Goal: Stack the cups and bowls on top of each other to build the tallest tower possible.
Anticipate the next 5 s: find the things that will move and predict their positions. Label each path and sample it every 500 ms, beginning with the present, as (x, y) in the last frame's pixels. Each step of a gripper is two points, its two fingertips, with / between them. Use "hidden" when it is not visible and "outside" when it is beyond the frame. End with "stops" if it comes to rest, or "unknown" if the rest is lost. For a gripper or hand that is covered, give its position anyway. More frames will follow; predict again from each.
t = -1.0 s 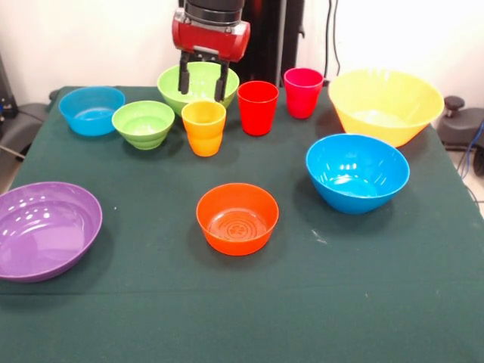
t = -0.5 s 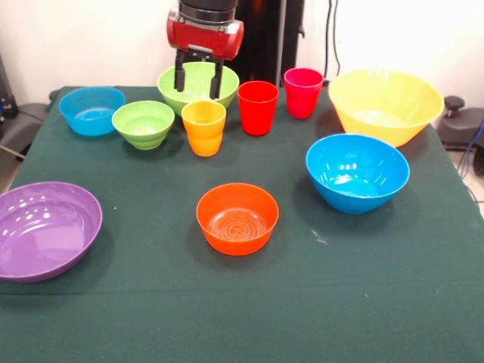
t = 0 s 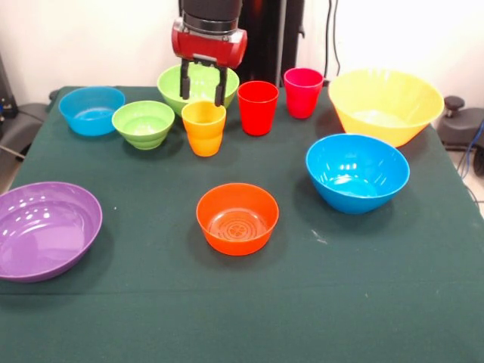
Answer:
gripper: (217, 105)/(192, 99) (228, 106)/(203, 101) (239, 106)/(214, 101) (247, 107)/(222, 102) (248, 114)/(222, 111) (247, 125)/(222, 121) (237, 125)/(212, 121) (222, 121)/(198, 116) (216, 120)/(193, 115) (214, 119)/(191, 114) (223, 116)/(200, 112)

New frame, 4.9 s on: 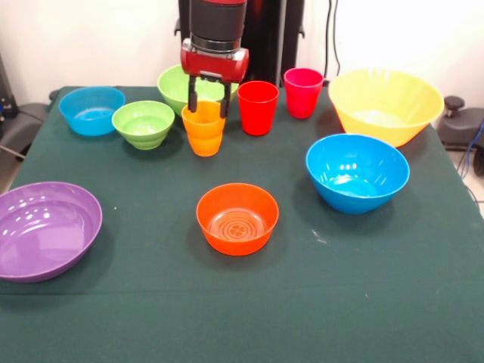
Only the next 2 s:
gripper: (222, 117)/(199, 112) (228, 113)/(205, 109) (232, 112)/(209, 108) (235, 114)/(213, 111) (241, 120)/(219, 117)

